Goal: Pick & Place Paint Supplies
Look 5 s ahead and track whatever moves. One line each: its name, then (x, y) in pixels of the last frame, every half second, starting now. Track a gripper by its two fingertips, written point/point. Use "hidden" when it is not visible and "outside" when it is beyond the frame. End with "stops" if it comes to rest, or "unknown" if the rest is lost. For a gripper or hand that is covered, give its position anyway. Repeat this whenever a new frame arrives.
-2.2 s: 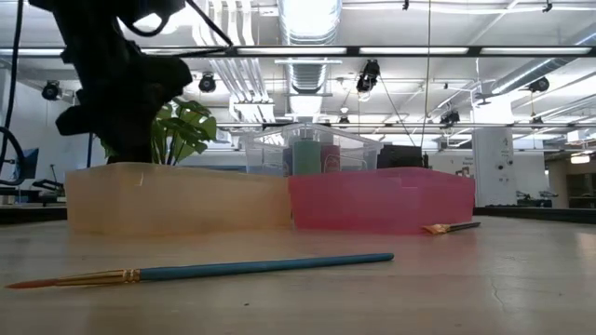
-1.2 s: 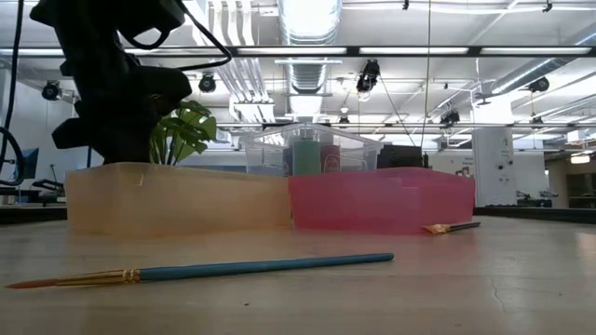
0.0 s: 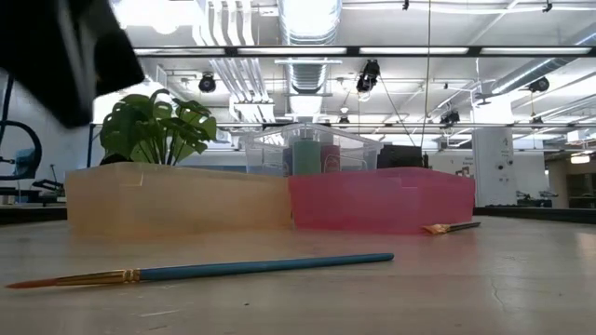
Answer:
blue-handled paintbrush: (199, 271) (199, 271) (199, 271) (199, 271) (199, 271) (205, 258) (218, 227) (231, 196) (239, 177) hidden hidden
robot's left gripper: (89, 116)/(81, 107) (79, 236)/(71, 235) (107, 248)/(103, 248) (117, 246)/(103, 244) (112, 271)/(98, 273) (103, 303)/(102, 304) (136, 269)/(136, 269) (162, 216)/(162, 216) (168, 142)/(168, 142) (156, 128)/(156, 128) (176, 171)/(176, 171)

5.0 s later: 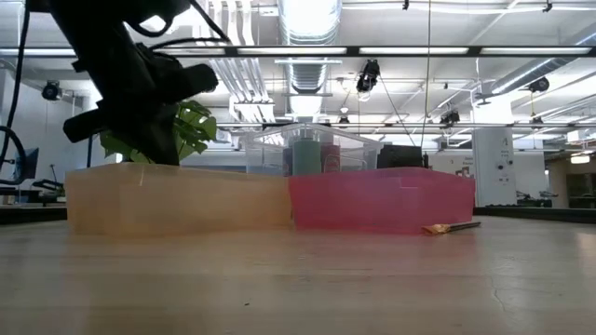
robot's left gripper: (176, 171)/(176, 171) (174, 178)/(174, 178) (171, 178)/(175, 177) (173, 177)/(177, 176) (176, 175)/(180, 173) (183, 167)/(189, 165) (205, 141)/(217, 135) (248, 55)/(259, 47) (243, 36)/(253, 31) (222, 34)/(230, 35) (186, 59)/(194, 61)
robot's right gripper: outside outside outside outside outside outside outside outside/(546, 77) (554, 46)/(513, 121) (461, 187)/(506, 213) (415, 231)/(482, 240)

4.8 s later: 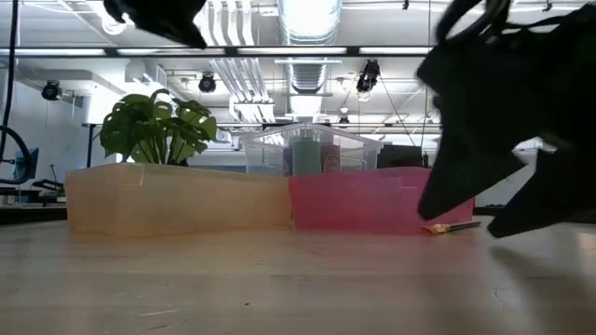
black-handled paintbrush: (451, 227) hidden (451, 227) (451, 227) (451, 227) (449, 227) (443, 220) (439, 183) (411, 118) (377, 48) (355, 19)
robot's left gripper: (200, 44)/(208, 46) (180, 74)/(188, 74) (185, 89)/(193, 88) (186, 89)/(194, 88) (187, 89)/(195, 88) (187, 89)/(196, 88) (190, 87)/(198, 85) (193, 84)/(201, 83) (205, 33)/(197, 26) outside outside
robot's right gripper: (427, 210)/(493, 229) (420, 246)/(482, 240) (415, 264)/(475, 252) (410, 260)/(470, 251) (417, 259)/(469, 253) (432, 259)/(456, 257) (427, 250)/(429, 250) (452, 198)/(454, 199) outside outside outside

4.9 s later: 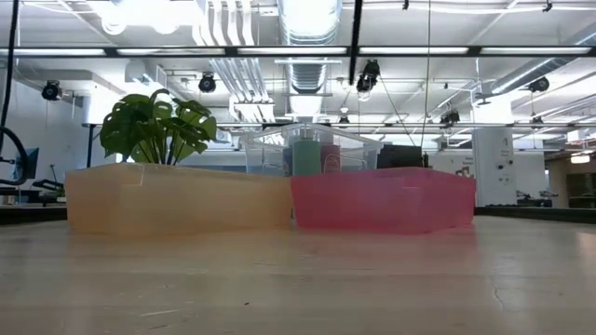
black-handled paintbrush: (358, 20) (344, 14) (335, 11) (329, 10) (324, 11) (321, 19) (305, 34) (241, 71) (199, 109) (207, 152) (206, 171)
robot's left gripper: outside outside outside outside outside outside outside (252, 65)/(250, 62) (223, 110)/(225, 107) (216, 163)/(218, 161) (211, 191)/(213, 190)

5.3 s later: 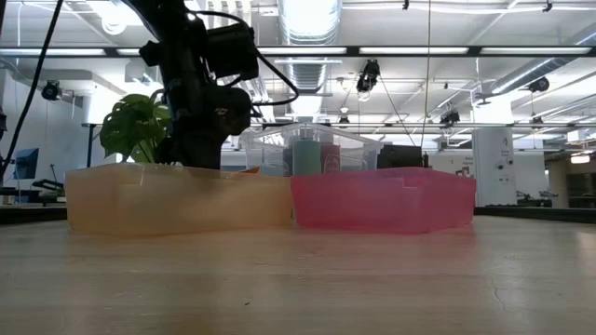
black-handled paintbrush: (205, 182) (215, 205) (223, 223) stops
robot's left gripper: (212, 193)/(214, 191) (214, 193)/(218, 191) (219, 187)/(225, 183) (198, 131)/(200, 124) (206, 63)/(201, 52) (210, 56)/(209, 55) (175, 71)/(173, 70) (158, 74)/(157, 73) (145, 89)/(143, 88) (140, 91)/(138, 90) (140, 92)/(139, 91)

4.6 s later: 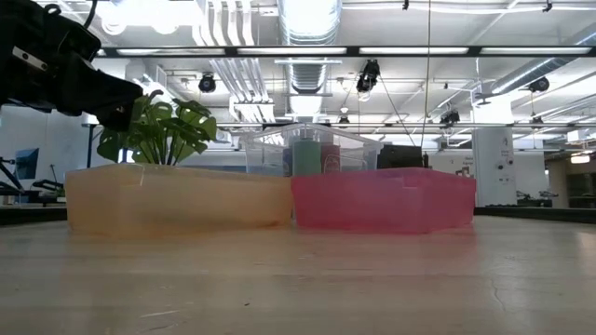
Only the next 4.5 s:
robot's right gripper: outside outside outside outside outside outside (440, 45)/(440, 46) (482, 77)/(481, 78) (504, 92)/(503, 93) (475, 108)/(474, 108)

